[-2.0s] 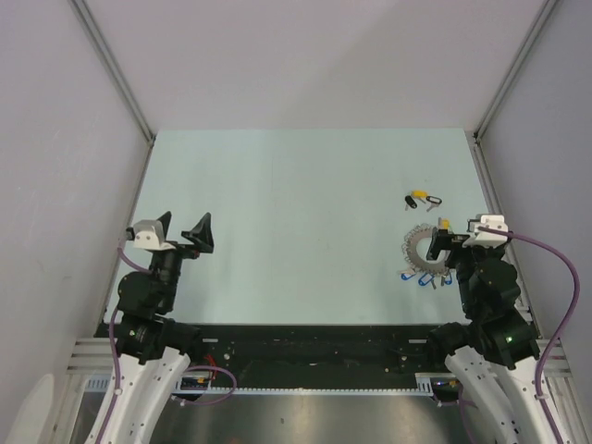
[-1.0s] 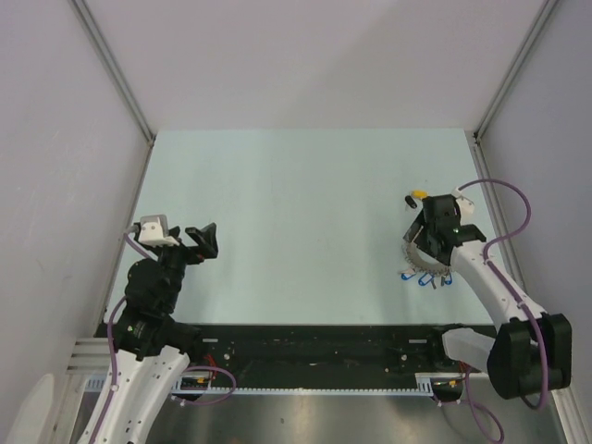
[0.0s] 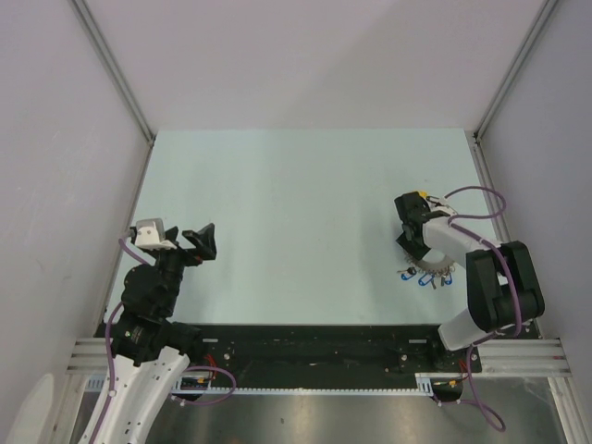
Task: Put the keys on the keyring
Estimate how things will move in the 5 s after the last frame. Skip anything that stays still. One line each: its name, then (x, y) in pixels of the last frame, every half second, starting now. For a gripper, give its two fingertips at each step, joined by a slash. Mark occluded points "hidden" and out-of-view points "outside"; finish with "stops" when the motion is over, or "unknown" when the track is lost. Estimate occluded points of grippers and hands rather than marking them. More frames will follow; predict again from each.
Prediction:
large metal keyring with tagged keys: (430, 249) (412, 252) (346, 274) (347, 275) (345, 273) (334, 267) (319, 260) stops
robot's right gripper: (408, 247)/(416, 254) (386, 259)/(387, 259) (318, 286)/(318, 286) (326, 286)/(351, 280) (371, 287)/(390, 295) (356, 271)/(370, 272) (324, 239)/(339, 233) (310, 262)/(319, 256) (318, 277)/(325, 273) (325, 279)/(331, 276) (329, 278)/(335, 276)

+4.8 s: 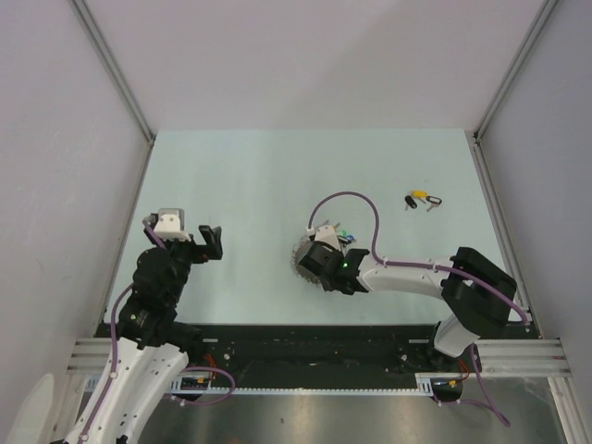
robot's left gripper: (184, 227)/(219, 227) (184, 227)/(219, 227) (185, 227)/(220, 227) (185, 227)/(220, 227) (199, 224)/(232, 229) (253, 209)/(274, 234) (290, 208)/(300, 239) (300, 224)/(306, 254) (306, 230)/(310, 256) (309, 243)/(310, 252) (310, 245)/(311, 253)
robot's right gripper: (329, 278)/(335, 276) (316, 275)/(322, 273) (315, 277)/(319, 276) (315, 278)/(317, 277) (317, 275)/(317, 275) (329, 242)/(329, 242) (323, 241)/(323, 241) (317, 244)/(317, 244) (314, 244)/(314, 244) stops

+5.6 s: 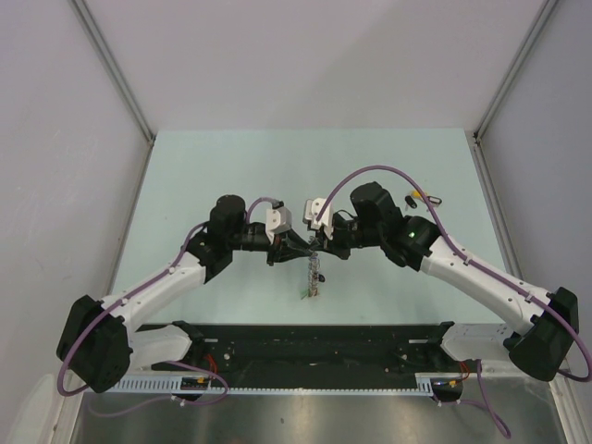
large metal keyring with tagged keys: (314, 267) (314, 268) (314, 268) (306, 265) (295, 257) (293, 255) (293, 255) (294, 255) (294, 255) (294, 255) (285, 255)
key with black-framed white tag: (434, 202) (434, 202) (434, 202) hidden hidden hidden (434, 202) (434, 202) (433, 203) (416, 202) (378, 217)
robot's left gripper: (311, 248)/(312, 253) (312, 250)/(312, 253) (312, 252)/(312, 252) (303, 248)/(303, 248) (292, 239)/(292, 239) (289, 237)/(289, 237) (290, 238)/(290, 238) (291, 239)/(291, 239) (291, 239)/(291, 239) (291, 239)/(291, 239) (280, 234)/(280, 234)
robot's right gripper: (310, 247)/(310, 247) (309, 248)/(309, 248) (309, 247)/(312, 233) (358, 197)/(376, 189) (403, 199)/(417, 201) (416, 202)/(426, 205) (444, 196)/(452, 200) (442, 196)/(445, 198) (442, 200)/(442, 200) (435, 193)/(435, 193) (388, 227)/(388, 227)

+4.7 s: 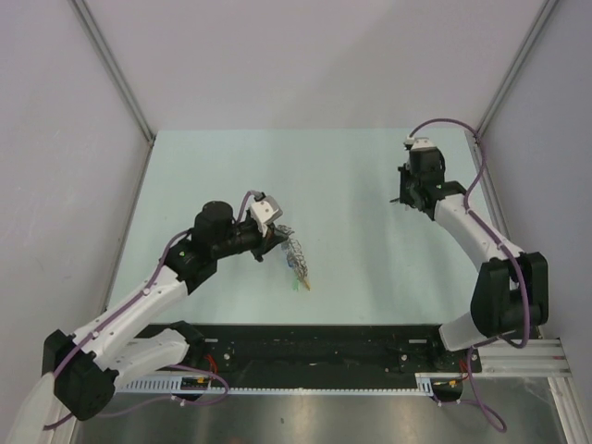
large metal keyring with tagged keys: (294, 254) (277, 256) (269, 264) (269, 265) (270, 265) (272, 265) (273, 265) (273, 265) (274, 264) (285, 262) (296, 260)
key with black-framed white tag: (400, 200) (357, 235) (334, 281) (324, 276) (323, 275) (323, 274) (323, 274) (323, 274) (323, 272) (328, 261) (334, 251)
robot's left gripper: (287, 236)/(287, 236) (272, 239)/(272, 239) (262, 248)/(262, 248) (262, 248)/(262, 248) (263, 248)/(263, 248) (264, 248)/(264, 248) (264, 248)/(264, 248) (265, 248)/(265, 248) (265, 248)/(265, 248) (265, 248)/(265, 248) (278, 250)/(278, 250)
robot's right gripper: (409, 194)/(409, 194) (374, 250)/(374, 250) (340, 274)/(340, 274) (321, 265)/(322, 264) (317, 259)/(323, 252) (329, 267)/(336, 263) (326, 263)/(330, 260) (326, 263)/(329, 262) (325, 266)/(327, 265) (325, 266)/(325, 266) (332, 245)/(332, 245)

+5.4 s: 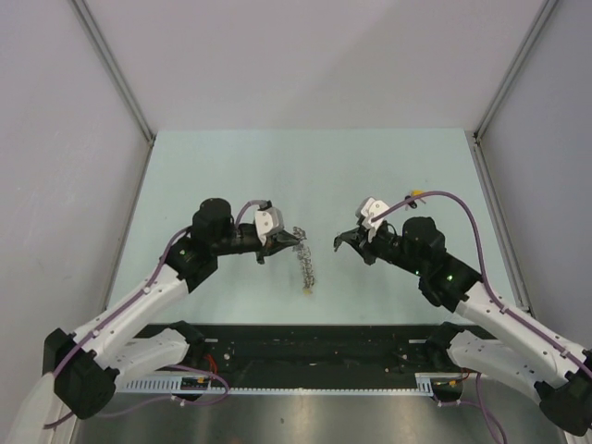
large metal keyring with tagged keys: (304, 259) (305, 264) (314, 266) stops
key with black-framed white tag: (338, 243) (331, 251) (328, 253) (322, 256) (325, 255) (328, 253) (327, 255) (325, 256) stops
robot's left gripper: (299, 241)/(299, 241) (307, 248)/(307, 248) (311, 252)/(311, 252) stops
robot's right gripper: (341, 235)/(341, 235) (333, 246)/(333, 246) (328, 251)/(328, 251) (322, 253)/(322, 253) (324, 240)/(324, 240) (332, 242)/(332, 242) (326, 251)/(326, 251) (324, 252)/(324, 252) stops

